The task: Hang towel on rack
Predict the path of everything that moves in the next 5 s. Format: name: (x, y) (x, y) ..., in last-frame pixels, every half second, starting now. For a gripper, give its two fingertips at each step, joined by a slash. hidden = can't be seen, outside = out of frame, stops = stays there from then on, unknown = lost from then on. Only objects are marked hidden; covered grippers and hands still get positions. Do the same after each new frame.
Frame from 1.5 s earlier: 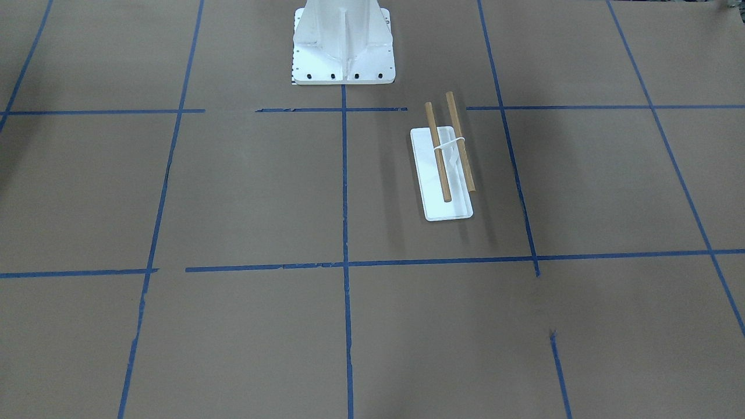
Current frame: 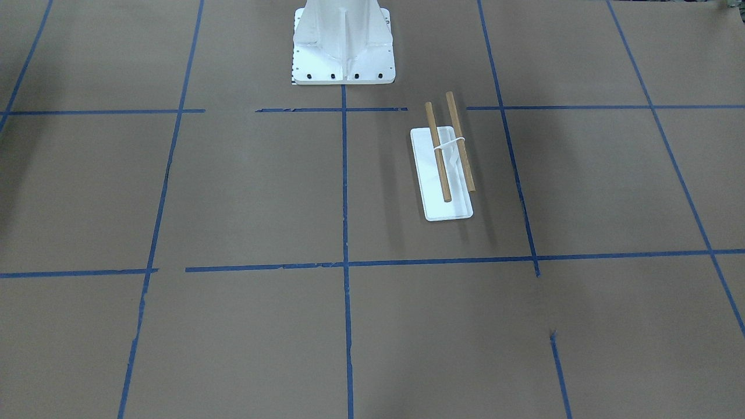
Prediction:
purple towel: hidden hidden hidden hidden hidden (26, 208) (93, 203) (181, 197) (269, 191) (309, 175) (325, 166)
robot's left gripper: outside outside outside outside outside outside outside/(744, 175) (681, 204)/(634, 178) (588, 189)/(552, 177) (479, 177)/(449, 181) (407, 156)/(383, 163)
robot's right gripper: outside outside outside outside outside outside (4, 169)/(2, 170) (161, 169)/(160, 169) (254, 151)/(253, 152) (300, 134)/(300, 134) (317, 124)/(316, 125)

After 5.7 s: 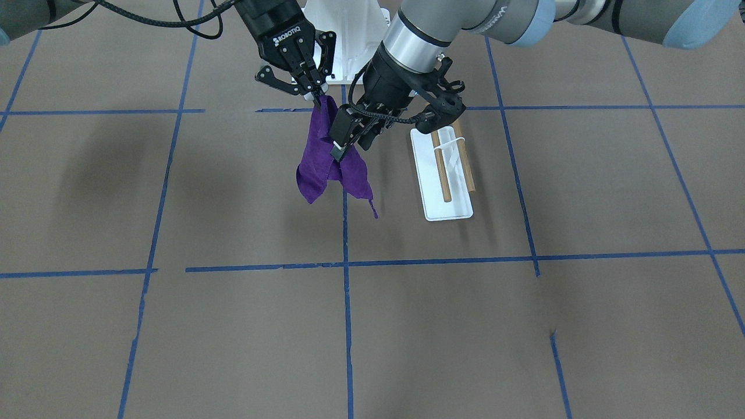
purple towel: (329, 159) (329, 152) (329, 145) (329, 143) (329, 143) (328, 143) (344, 152) (366, 164) (387, 176) (407, 174) (428, 170)
robot's left gripper: (362, 147)/(337, 157) (359, 152)/(337, 161) (361, 154)/(345, 160) (363, 154)/(346, 159) (361, 150)/(344, 155) (354, 154)/(353, 154) (353, 152)/(353, 152) (372, 147)/(372, 147) (417, 147)/(417, 147) (481, 150)/(480, 150) (521, 161)/(521, 161)
robot's right gripper: (327, 111)/(326, 112) (333, 95)/(332, 96) (331, 94)/(330, 95) (330, 96)/(329, 97) (329, 96)/(328, 97) (329, 96)/(328, 97) (330, 96)/(328, 97) (317, 102)/(283, 121) (250, 126)/(198, 144) (157, 148)/(101, 163) (85, 162)/(24, 168)

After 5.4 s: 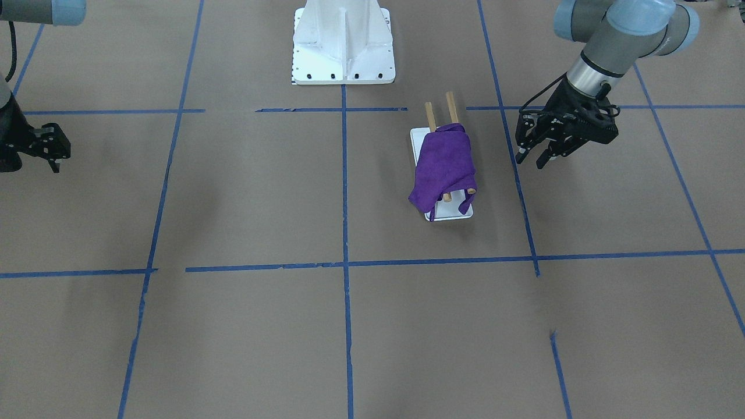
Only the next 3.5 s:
robot's left gripper: (537, 167)/(519, 162) (641, 183)/(596, 172) outside/(706, 171) outside outside stops
robot's right gripper: (56, 169)/outside outside outside outside outside outside stops

